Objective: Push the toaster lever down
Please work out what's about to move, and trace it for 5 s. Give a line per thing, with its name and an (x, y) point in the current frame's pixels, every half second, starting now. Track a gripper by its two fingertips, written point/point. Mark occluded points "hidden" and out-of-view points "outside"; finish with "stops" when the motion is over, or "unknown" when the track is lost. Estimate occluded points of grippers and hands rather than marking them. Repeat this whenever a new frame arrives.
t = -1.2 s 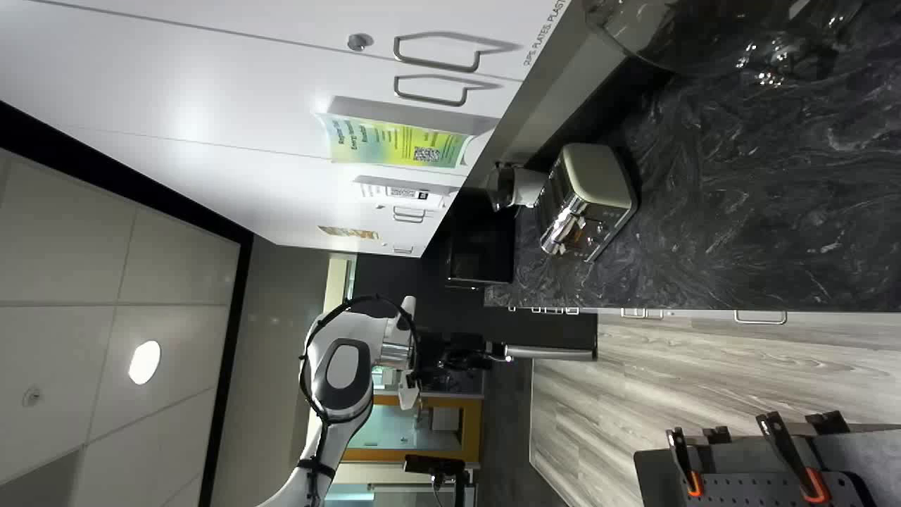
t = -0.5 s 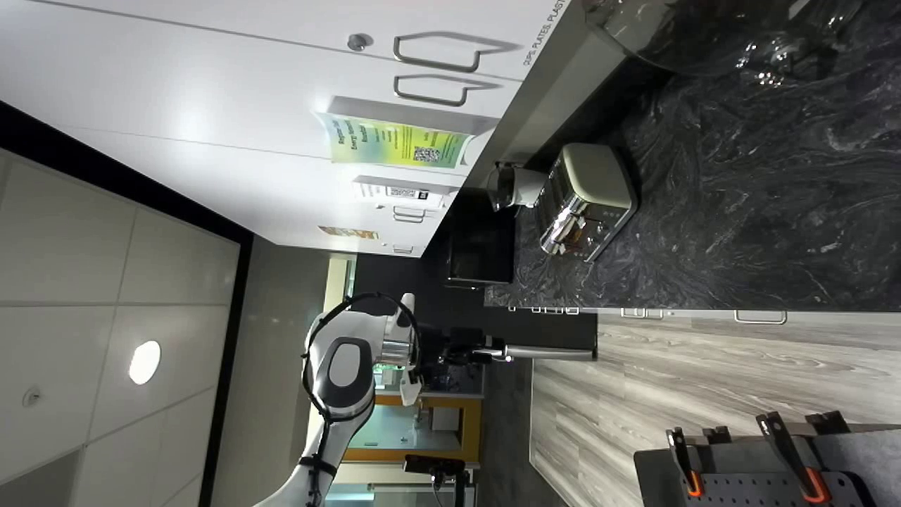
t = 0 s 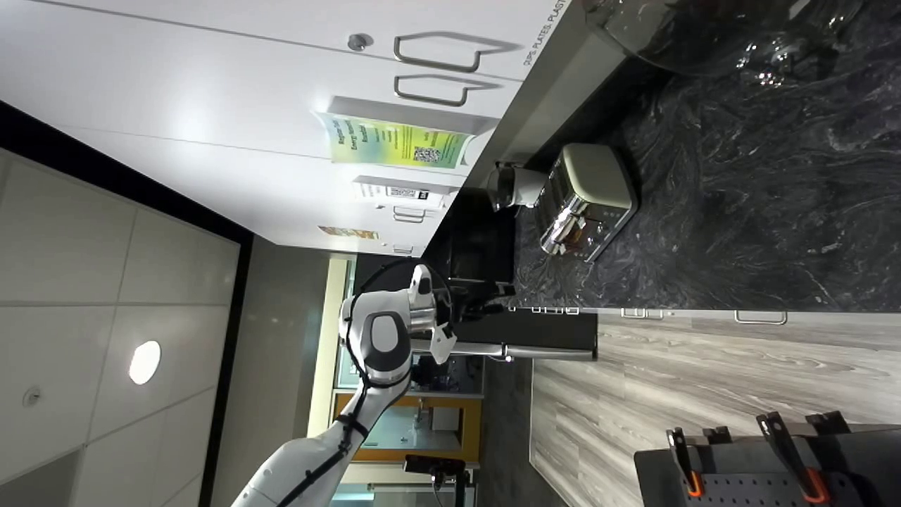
toaster lever knob: (581, 223) (581, 223) (581, 223) (581, 223) (581, 223) (581, 223) (581, 223) (581, 223) (588, 223) (596, 224) (601, 225)
gripper: (512, 290)/(501, 307) (528, 257)/(519, 274) (536, 244)/(527, 261) (537, 244)/(527, 261) (549, 236)/(541, 250) (560, 231)/(558, 235) (568, 230)/(568, 230) (574, 226)/(574, 227) (584, 226)/(584, 226) (593, 226)/(592, 226) (596, 227)/(596, 227)

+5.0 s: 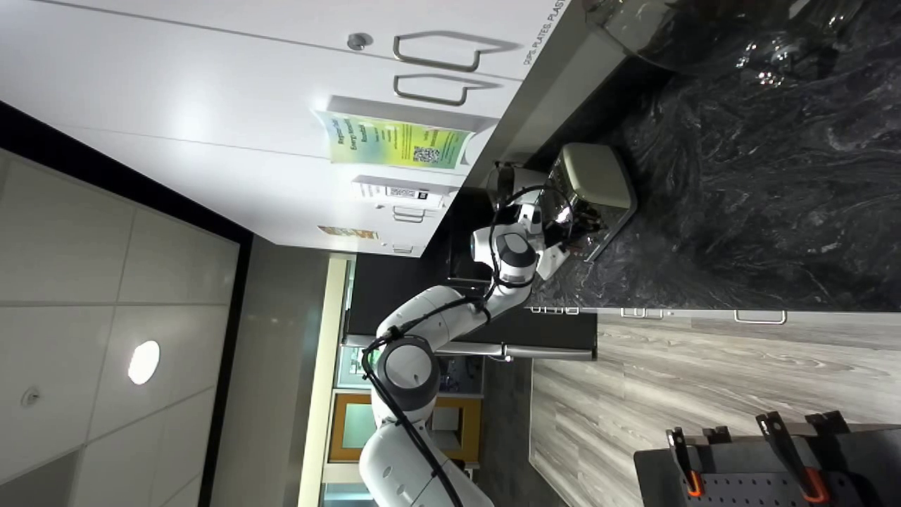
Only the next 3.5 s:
gripper: (596, 227)/(596, 227) (598, 227)/(598, 227) (600, 227)/(599, 227) (590, 220)/(590, 220) (560, 230)/(560, 230) (542, 249)/(541, 251) (543, 254)/(534, 265) (543, 252)/(531, 267)

